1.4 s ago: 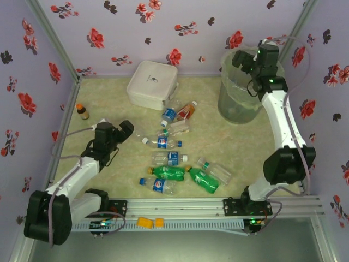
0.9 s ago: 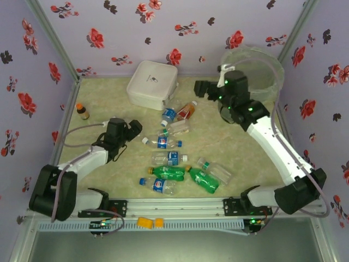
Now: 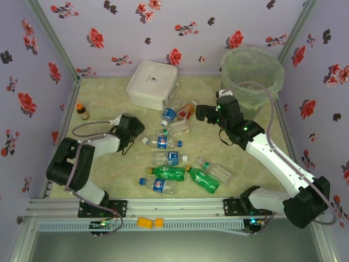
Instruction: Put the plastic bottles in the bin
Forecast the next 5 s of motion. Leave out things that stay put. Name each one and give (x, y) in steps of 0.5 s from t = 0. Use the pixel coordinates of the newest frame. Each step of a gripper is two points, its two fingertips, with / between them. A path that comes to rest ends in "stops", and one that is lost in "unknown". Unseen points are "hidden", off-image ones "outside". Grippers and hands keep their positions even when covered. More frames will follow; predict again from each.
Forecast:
clear unlabeled bottle: (135, 134) (139, 123) (143, 111) (150, 105) (163, 105) (167, 106) (168, 106) (170, 106) (182, 96) (224, 68) (251, 67)
robot's left gripper: (128, 135)/(139, 126) (128, 132)/(136, 126) (129, 112)/(138, 109) (152, 103)/(160, 103) (163, 103)/(170, 103) (165, 106)/(172, 104) (169, 106)/(174, 103) (168, 106)/(173, 103) (151, 103)/(163, 98) (128, 120)/(141, 111) (133, 127)/(145, 118)
robot's right gripper: (201, 108)/(221, 109) (201, 108)/(222, 110) (200, 110)/(220, 112) (194, 112)/(210, 114) (172, 121)/(183, 118) (170, 121)/(180, 118) (166, 121)/(174, 118) (167, 121)/(171, 120) (174, 117)/(179, 116) (216, 77)/(223, 78) (242, 74)/(250, 77)

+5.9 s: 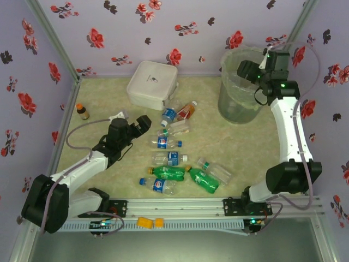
clear square bottle with green neck: (216, 171) (216, 171) (216, 171) (216, 171) (214, 172) (215, 173) (215, 173) (213, 158) (218, 114) (231, 63) (249, 67)
green bottle with yellow cap: (203, 180) (203, 180) (203, 180) (203, 180) (202, 181) (201, 182) (198, 184) stops
robot's left gripper: (135, 128)/(148, 119) (135, 122)/(149, 114) (135, 122)/(149, 114) (138, 123)/(151, 116) (138, 124)/(151, 116) (138, 124)/(151, 116) (138, 122)/(152, 114) (138, 121)/(152, 114) (138, 122)/(151, 114) (138, 123)/(152, 115) (140, 125)/(154, 118)
robot's right gripper: (243, 67)/(260, 74) (224, 89)/(242, 92) (202, 143)/(218, 142) (210, 163)/(228, 165) (208, 170)/(228, 172) (207, 170)/(226, 171) (208, 168)/(221, 169) (207, 156)/(218, 157) (207, 105)/(217, 108) (231, 51)/(240, 56) (247, 57)/(256, 64)

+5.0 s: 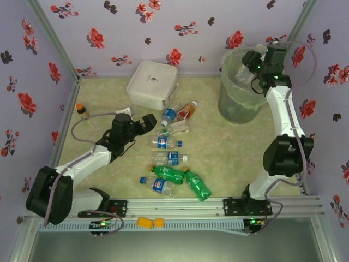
clear square bottle with green neck: (249, 67) hidden hidden (257, 83) stops
Pepsi bottle with blue cap: (164, 142) (164, 142) (164, 142) (164, 142) (164, 142) (166, 142) (168, 141) (169, 136) (168, 121) (174, 121) (176, 122)
robot's left gripper: (140, 124)/(154, 118) (140, 124)/(155, 118) (143, 120)/(159, 117) (148, 135)/(165, 130) (149, 145)/(163, 133) (155, 145)/(167, 131) (156, 144)/(164, 133) (157, 137)/(163, 128) (154, 117)/(161, 111) (165, 115)/(173, 113) (170, 116)/(177, 114)
robot's right gripper: (247, 57)/(256, 64) (245, 55)/(261, 67) (226, 71)/(244, 79) (186, 118)/(204, 118) (190, 121)/(208, 121) (193, 124)/(212, 124) (196, 123)/(215, 124) (196, 125)/(215, 125) (187, 130)/(204, 125) (177, 130)/(190, 124) (172, 130)/(179, 127)

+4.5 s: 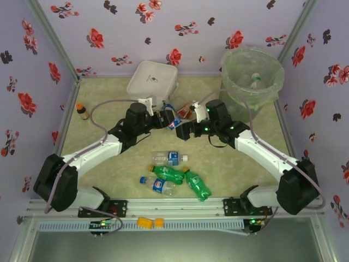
Pepsi bottle with blue cap: (174, 121) (176, 122) (203, 100) (236, 73) (253, 59) (248, 72) (248, 83) hidden (248, 83) stops
robot's left gripper: (165, 116)/(174, 113) (170, 116)/(177, 114) (156, 111)/(169, 107) (128, 124)/(140, 115) (128, 124)/(140, 115) (127, 125)/(139, 116) (127, 125)/(140, 116) (132, 127)/(145, 118) (141, 126)/(154, 118) stops
robot's right gripper: (176, 130)/(189, 124) (172, 129)/(179, 127) (177, 126)/(184, 123) (213, 84)/(224, 83) (250, 56)/(263, 59) (239, 70)/(253, 74) (240, 59)/(260, 66) (199, 103)/(219, 100) (180, 169)/(197, 159) (191, 185)/(205, 177) (192, 185)/(202, 180)

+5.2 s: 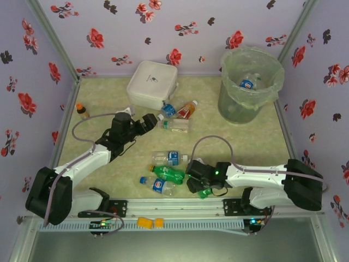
green bottle with yellow cap: (199, 182) (196, 150) (212, 92) (245, 60) (244, 68) (238, 72) (233, 75) stops
blue-label water bottle with white cap: (169, 158) (169, 158) (169, 158) (169, 158) (169, 158) (169, 158) (169, 158) (169, 159) (173, 156) (178, 154) (182, 151)
robot's left gripper: (142, 126)/(155, 118) (142, 126)/(155, 118) (142, 126)/(155, 118) (140, 128)/(155, 122) (139, 127)/(154, 122) (139, 128)/(154, 122) (145, 142)/(160, 134) (153, 160)/(168, 149) (161, 155)/(176, 144) (167, 153)/(182, 145) (173, 148)/(184, 142)
robot's right gripper: (192, 185)/(202, 180) (189, 155)/(200, 151) (198, 91)/(210, 91) (239, 58)/(251, 62) (238, 66)/(251, 71) (229, 62)/(249, 69) (195, 110)/(214, 112) (196, 120)/(214, 123) (202, 121)/(220, 124) (207, 125)/(226, 128) (211, 130)/(230, 133)

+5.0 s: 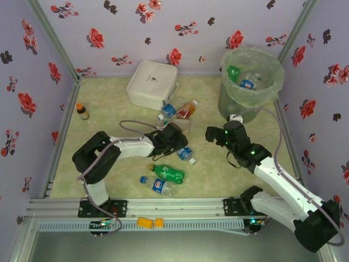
blue-label water bottle with white cap: (182, 151) (183, 136) (183, 120) (184, 111) (189, 114) (190, 117) (197, 113) (225, 89) (251, 67) hidden hidden
robot's left gripper: (174, 147)/(184, 142) (176, 136)/(185, 130) (173, 111)/(182, 107) (180, 102)/(188, 100) (186, 113)/(194, 110) (185, 114)/(196, 109) (163, 107)/(175, 100) (138, 121)/(152, 113) (137, 127)/(152, 120) (137, 128)/(152, 121) (130, 125)/(145, 117)
robot's right gripper: (211, 130)/(230, 133) (212, 130)/(231, 133) (204, 133)/(221, 131) (189, 133)/(202, 129) (184, 128)/(195, 125) (185, 127)/(193, 124) (191, 127)/(200, 125) (223, 87)/(235, 87) (243, 72)/(254, 76) (239, 69)/(256, 78) (234, 71)/(253, 78)

